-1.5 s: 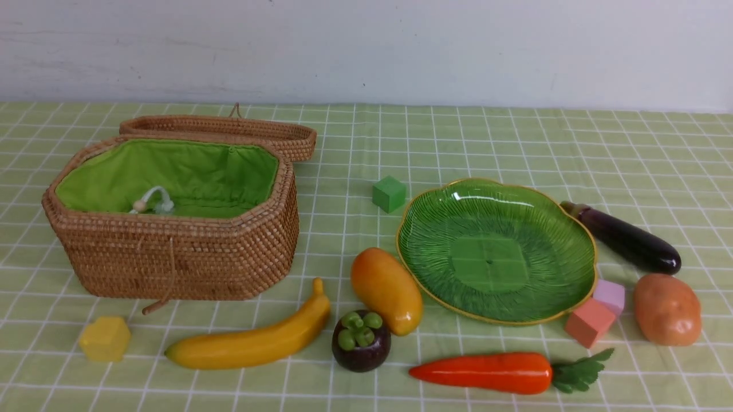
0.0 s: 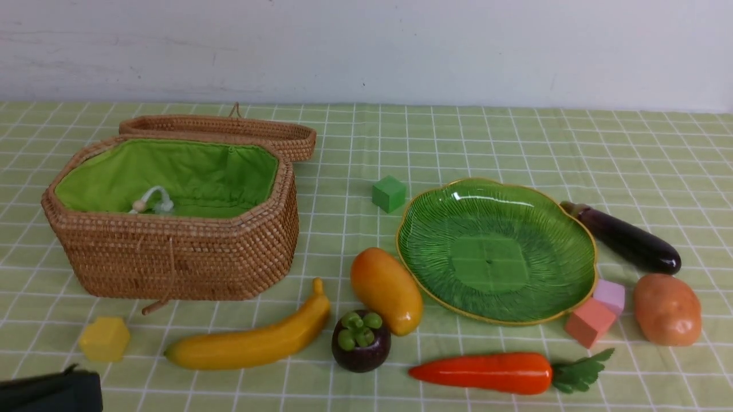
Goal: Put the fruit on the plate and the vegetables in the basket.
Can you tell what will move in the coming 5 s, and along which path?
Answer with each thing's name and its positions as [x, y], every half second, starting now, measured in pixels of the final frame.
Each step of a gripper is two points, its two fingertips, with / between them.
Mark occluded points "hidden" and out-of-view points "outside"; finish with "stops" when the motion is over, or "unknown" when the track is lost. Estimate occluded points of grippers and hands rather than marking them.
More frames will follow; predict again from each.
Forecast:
yellow banana: [254, 339] [254, 339] [254, 339] [254, 339] [254, 339] [254, 340] [254, 351] [239, 360] [354, 252] [452, 232] [521, 243]
robot's left gripper: [93, 392]/[93, 392] outside outside [230, 387]/[236, 403] [265, 322]/[281, 375] [273, 330]/[286, 373] [278, 347]/[287, 378] [260, 353]/[272, 382] [355, 240]/[377, 263] [509, 202]/[530, 220] [507, 213]/[547, 247]

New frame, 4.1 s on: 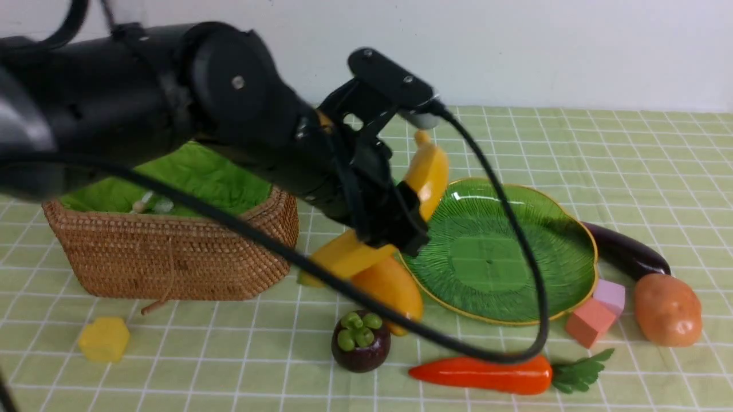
yellow banana: [384, 224] [470, 234] [529, 246] [503, 251] [486, 252] stops
dark purple mangosteen: [361, 341] [361, 341] [361, 341] [361, 341] [361, 341] [361, 341] [359, 343] [357, 347] [351, 345] [340, 334] [398, 259]
robot's left gripper: [389, 217]/[412, 239] [519, 213]/[539, 231] [507, 214]/[548, 250] [433, 163]/[433, 163] [368, 338]/[369, 338] [343, 294]/[371, 338] [365, 308]/[384, 358] [361, 320]/[381, 366] [354, 322]/[373, 367] [346, 301]/[367, 347] [381, 235]/[412, 278]

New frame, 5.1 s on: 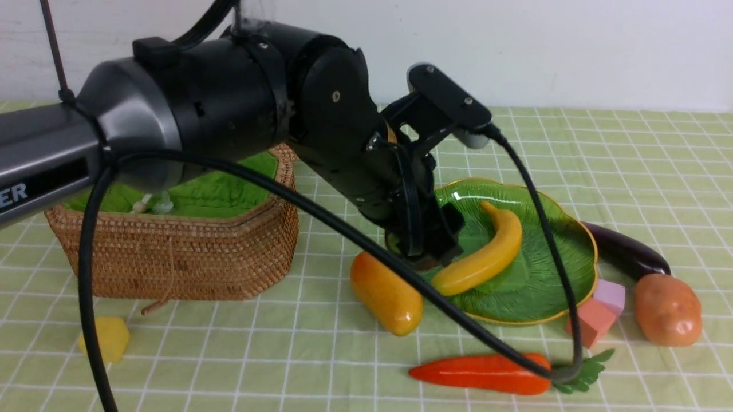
dark purple mangosteen: [413, 240] [473, 206] [473, 219] [451, 233] [455, 239] stops
orange-yellow mango: [386, 291] [386, 291] [386, 291] [386, 291] [386, 291] [386, 291] [377, 283] [373, 277] [376, 275] [369, 267] [368, 263]
robot's left gripper: [407, 213]/[442, 253] [455, 177]/[492, 209] [451, 196]/[490, 229] [452, 175]/[493, 197] [419, 281]/[422, 282] [379, 294]/[437, 309] [364, 291]/[409, 306] [343, 292]/[382, 305] [358, 273]/[411, 287] [348, 274]/[391, 290] [347, 264]/[386, 281]

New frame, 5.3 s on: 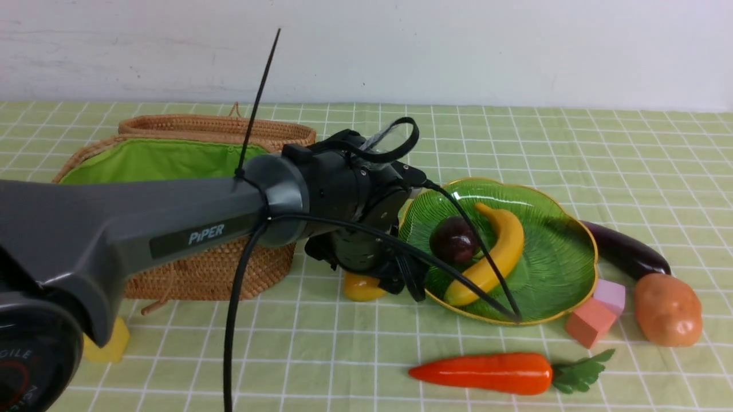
orange-yellow mango: [368, 261] [366, 256] [365, 247] [358, 242] [380, 211] [457, 183] [536, 224] [539, 245] [542, 265] [544, 282] [544, 282]
robot's left gripper: [341, 260]/[387, 281] [344, 261]/[390, 280] [338, 259]/[383, 275] [336, 256]/[375, 273] [329, 222]/[372, 239] [469, 211]/[513, 241] [492, 235]/[534, 265] [490, 229]/[537, 262] [462, 185]/[466, 187] [248, 300]/[248, 300] outside
robot's right gripper: outside outside outside outside outside outside outside outside outside [617, 329]/[626, 317] outside/[530, 383]

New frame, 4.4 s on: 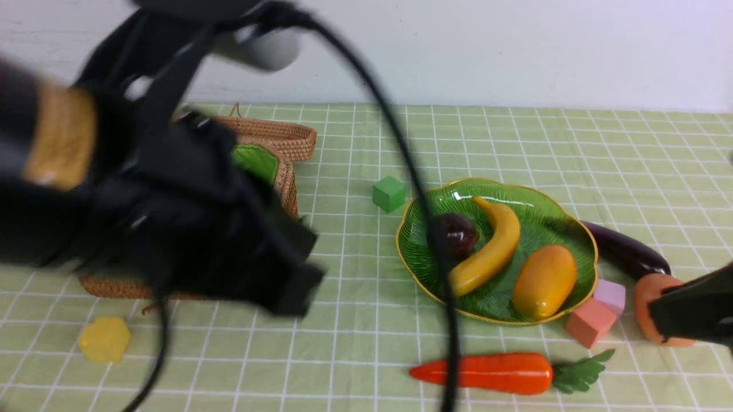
carrot with green leaves: [510, 372] [510, 372] [510, 372] [509, 372] [507, 373] [505, 373] [420, 299] [314, 206] [208, 112] [179, 157] [172, 220]
robot's left gripper: [302, 241]/[302, 241] outside outside outside outside outside outside [46, 309]/[47, 310] outside outside [69, 335]/[71, 337]
robot's right gripper: [657, 316]/[669, 307] outside/[529, 392] [500, 401]/[494, 352] [497, 400]/[487, 356] [491, 396]/[484, 359] [490, 396]/[482, 359] [483, 398]/[480, 361] [331, 221]/[354, 194] [165, 96]/[190, 75] [159, 146]/[197, 107] [373, 77]/[375, 75]

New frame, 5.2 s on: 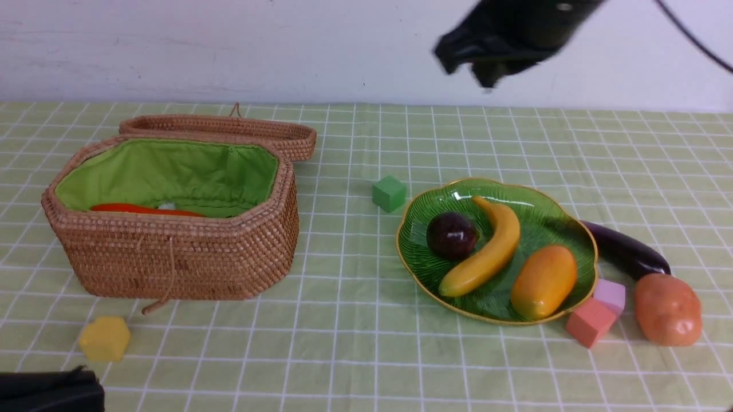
orange-brown potato: [668, 309] [668, 309] [672, 310] [672, 310] [688, 298] [593, 221] [331, 107] [187, 136] [221, 218] [238, 212] [238, 212]
robot's left gripper: [98, 391]/[100, 394] outside outside outside [102, 408]/outside [96, 390]/[99, 397] outside outside outside [51, 321]/[56, 325] outside
robot's right gripper: [492, 76]/[492, 76] [678, 290]/[729, 296] [639, 319]/[702, 329] [638, 326]/[697, 334] [641, 329]/[700, 336] [629, 260]/[692, 269] [249, 113]/[306, 94] [166, 157]/[214, 132] [189, 150]/[240, 119] [357, 41]/[365, 36] [639, 149]/[644, 147]

